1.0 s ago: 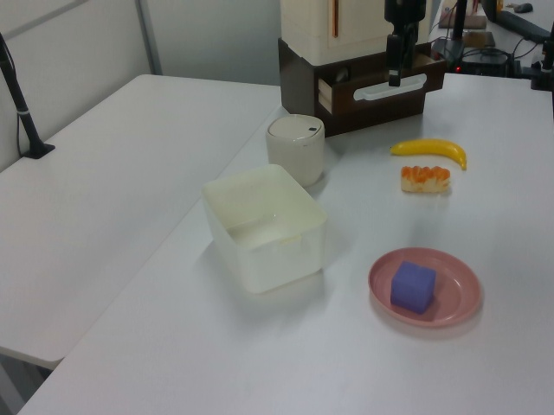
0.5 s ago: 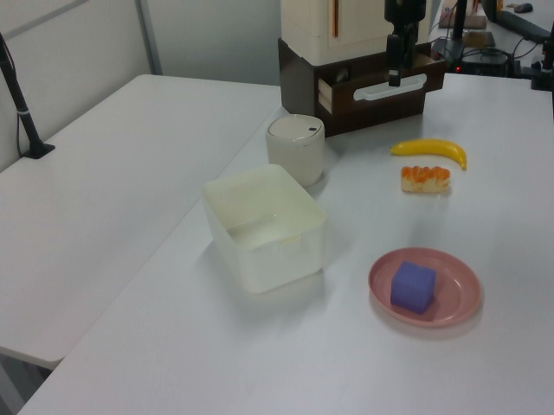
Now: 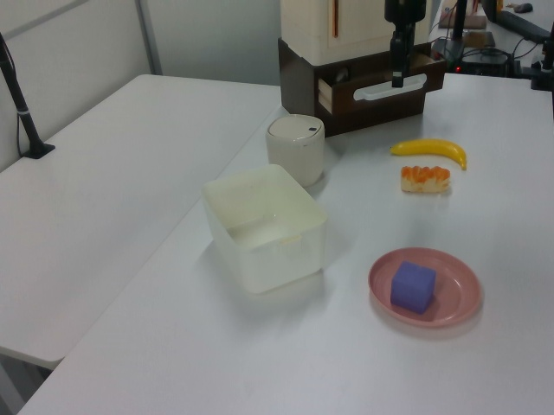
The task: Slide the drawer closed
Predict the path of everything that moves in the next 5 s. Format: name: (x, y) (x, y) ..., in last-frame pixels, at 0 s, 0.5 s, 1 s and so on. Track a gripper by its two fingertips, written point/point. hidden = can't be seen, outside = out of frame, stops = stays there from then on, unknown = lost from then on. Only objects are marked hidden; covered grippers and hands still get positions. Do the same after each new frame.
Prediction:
dark brown drawer with white handle: (383, 83) (383, 83) (383, 83) (383, 83) (383, 83) (383, 82) (377, 77) (371, 72) stops
gripper: (403, 73)/(398, 86) (400, 83)/(400, 83) (403, 85)/(403, 85) (411, 103)/(411, 103) (396, 115)/(396, 115) (394, 105)/(394, 105) (391, 95)/(391, 95) (386, 90)/(386, 90) (369, 94)/(369, 94) (365, 98)/(365, 98) (393, 78)/(391, 80)

